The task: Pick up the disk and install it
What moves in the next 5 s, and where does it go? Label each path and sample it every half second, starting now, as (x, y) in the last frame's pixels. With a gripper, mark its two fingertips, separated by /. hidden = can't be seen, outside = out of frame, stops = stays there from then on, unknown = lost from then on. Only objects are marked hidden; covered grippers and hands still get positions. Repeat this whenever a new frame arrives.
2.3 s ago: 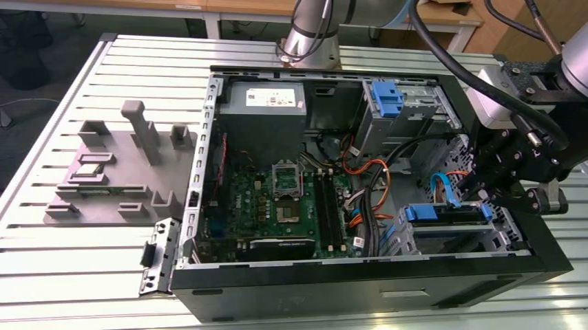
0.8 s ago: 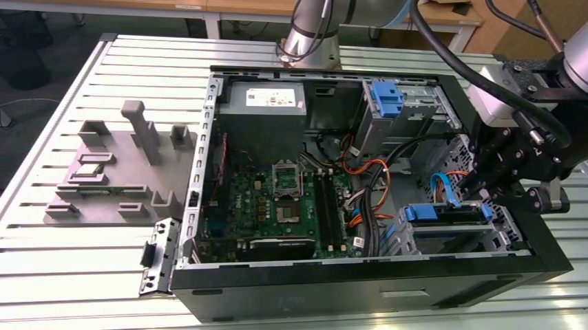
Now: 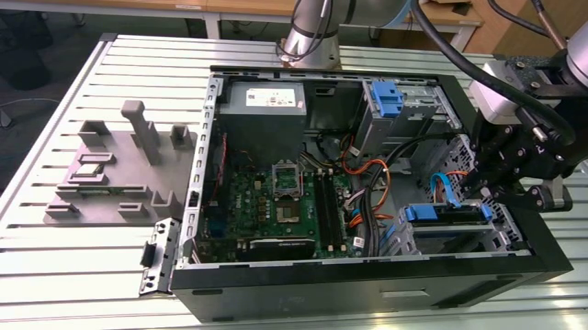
gripper: (466, 185)/(471, 195) (466, 183)/(470, 193) (464, 179)/(468, 189) (462, 177)/(466, 187) (462, 174)/(466, 184) (463, 173)/(467, 183) stops

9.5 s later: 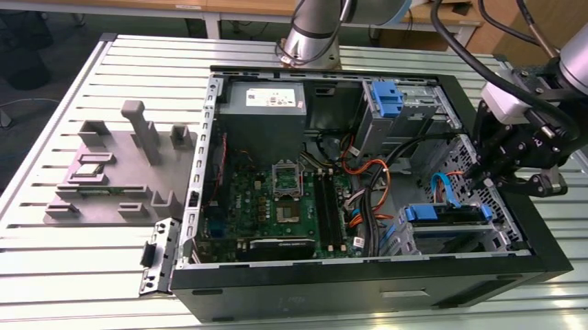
gripper: (468, 177)/(473, 186) (463, 177)/(468, 186) (462, 174)/(467, 183) (464, 171)/(469, 180) (465, 170)/(469, 179) stops

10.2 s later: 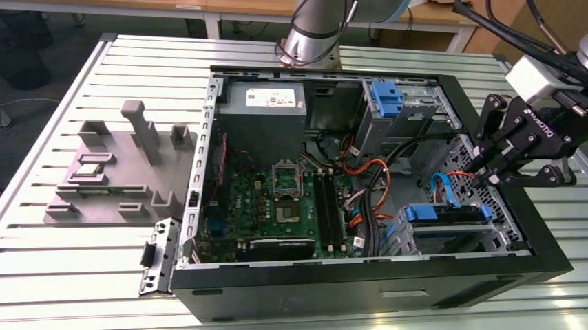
gripper: (468, 171)/(476, 184) (467, 171)/(474, 184) (465, 169)/(472, 182) (463, 170)/(470, 183) (459, 171)/(465, 184) (452, 172)/(459, 185) (452, 172)/(459, 185) (453, 174)/(457, 182) (455, 178)/(455, 178) (458, 174)/(459, 174) (463, 170)/(463, 170)

